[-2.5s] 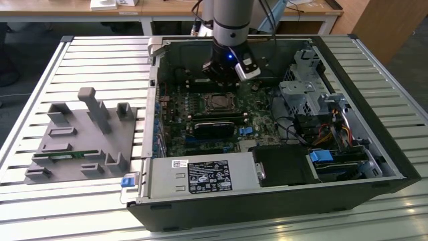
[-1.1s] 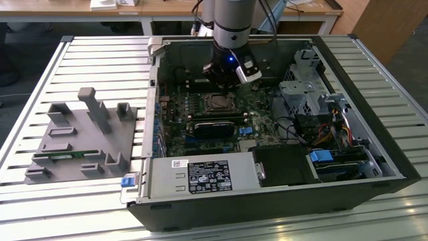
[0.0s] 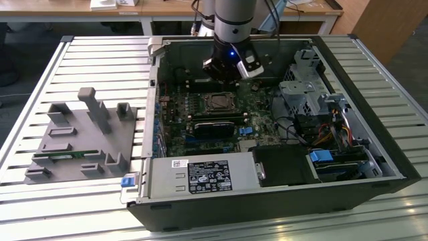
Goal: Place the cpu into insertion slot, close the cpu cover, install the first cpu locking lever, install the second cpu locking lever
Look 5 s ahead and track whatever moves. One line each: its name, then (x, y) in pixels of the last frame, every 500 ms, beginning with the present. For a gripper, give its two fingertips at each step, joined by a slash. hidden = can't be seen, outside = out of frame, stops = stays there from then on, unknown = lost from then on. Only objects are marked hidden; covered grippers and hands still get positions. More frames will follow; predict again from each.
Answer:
gripper: (225, 92)/(225, 92) (225, 95)/(225, 95) (226, 98)/(226, 98) (226, 101)/(226, 101) (226, 100)/(226, 100) (227, 103)/(227, 103) (227, 105)/(227, 105) (228, 107)/(228, 107) (228, 108)/(228, 108) (227, 109)/(227, 109) (221, 110)/(220, 110)

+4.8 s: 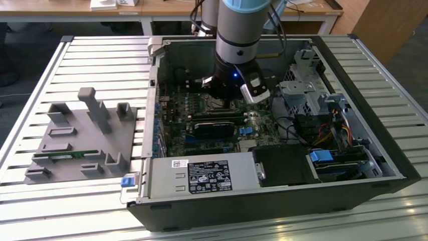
gripper: (223, 110)/(223, 110) (220, 108)/(219, 108) (219, 109)/(219, 109) (216, 111)/(216, 111) (215, 112)/(215, 112) (215, 110)/(215, 110) (212, 112)/(212, 112) (211, 114)/(211, 114) stops

